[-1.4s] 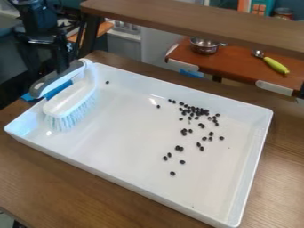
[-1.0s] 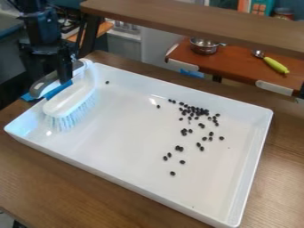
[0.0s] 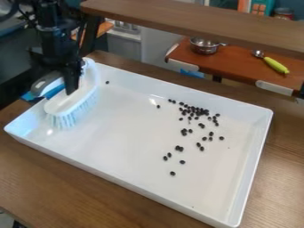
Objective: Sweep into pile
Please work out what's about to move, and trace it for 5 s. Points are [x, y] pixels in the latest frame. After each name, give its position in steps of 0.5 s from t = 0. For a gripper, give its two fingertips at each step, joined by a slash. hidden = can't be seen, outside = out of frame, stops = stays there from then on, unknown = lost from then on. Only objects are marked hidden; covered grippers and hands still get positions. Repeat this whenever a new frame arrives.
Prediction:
white scrub brush with grey handle: [69, 94] [83, 93] [96, 93] [122, 99] [157, 109] [193, 118] [225, 129] [219, 96] [161, 77] [121, 105] [137, 126]
black beans: [193, 125] [194, 125] [194, 125] [194, 125] [195, 126] [210, 131] [238, 139] [239, 143] stops
black robot gripper: [57, 87]/[71, 94] [71, 86]/[86, 92] [85, 84]/[100, 89] [111, 92]/[128, 97] [146, 101]/[167, 105] [183, 109]/[205, 112] [216, 119]/[240, 122] [204, 83]/[226, 83] [143, 67]/[164, 68] [103, 98]/[123, 102] [122, 119]/[144, 124]

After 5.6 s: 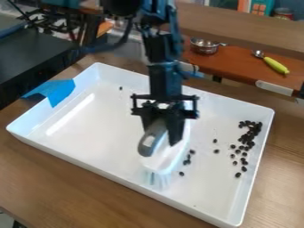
white scrub brush with grey handle: [164, 147] [190, 134] [159, 83] [115, 57] [67, 73] [76, 78] [91, 81] [96, 86] [106, 91] [135, 102] [176, 118]
black robot gripper: [152, 140]/[174, 145] [179, 125]/[204, 127] [144, 67]/[165, 67] [98, 41]/[117, 41] [54, 62]/[70, 65] [66, 66]/[82, 69] [81, 69]/[97, 72] [88, 75]/[105, 78] [95, 80]/[114, 83] [122, 90]/[144, 92] [162, 104]/[186, 105]

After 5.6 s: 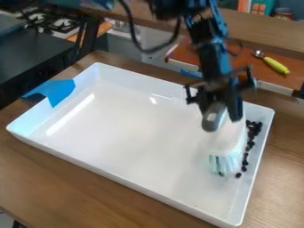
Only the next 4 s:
white scrub brush with grey handle: [226, 137] [164, 75] [105, 76] [127, 95] [137, 98] [127, 76] [108, 69] [91, 85] [88, 102]
black robot gripper: [210, 120]/[236, 121] [142, 61]/[164, 61] [88, 66]/[107, 69] [115, 85]/[134, 90] [126, 88]/[144, 92] [111, 64]/[129, 67] [90, 58]/[108, 60] [74, 74]/[95, 76] [66, 88]/[95, 89]

